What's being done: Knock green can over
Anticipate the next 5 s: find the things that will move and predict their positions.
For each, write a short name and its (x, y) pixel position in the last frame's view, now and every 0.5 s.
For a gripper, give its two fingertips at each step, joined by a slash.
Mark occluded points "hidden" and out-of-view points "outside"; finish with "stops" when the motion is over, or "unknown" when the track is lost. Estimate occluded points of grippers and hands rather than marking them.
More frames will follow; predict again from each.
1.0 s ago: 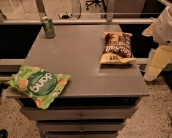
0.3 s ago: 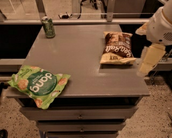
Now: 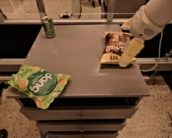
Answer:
green can: (49, 27) (49, 27) (49, 27) (49, 27) (49, 27) (49, 27) (49, 27) (49, 27) (49, 27) (54, 24) (65, 16)
robot gripper: (123, 65)/(127, 42) (95, 49)/(100, 30) (83, 42)/(89, 26) (76, 40)/(83, 26) (65, 35)/(71, 24) (55, 31)/(61, 23) (48, 31)/(55, 22) (41, 31)/(48, 22) (43, 28)/(46, 23) (49, 25)/(51, 20) (60, 18)/(62, 13)

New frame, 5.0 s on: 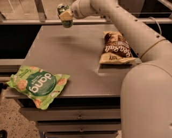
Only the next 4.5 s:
green can: (65, 16) (68, 14) (69, 22) (69, 34) (73, 42) (73, 43) stops
robot gripper: (60, 18)/(62, 13) (64, 17)/(65, 12) (65, 25)/(66, 20) (67, 38)/(68, 32) (71, 47)/(72, 40) (71, 48)/(72, 41) (72, 49)/(73, 38) (74, 50)/(74, 35) (75, 50)/(75, 34) (78, 47)/(78, 33)

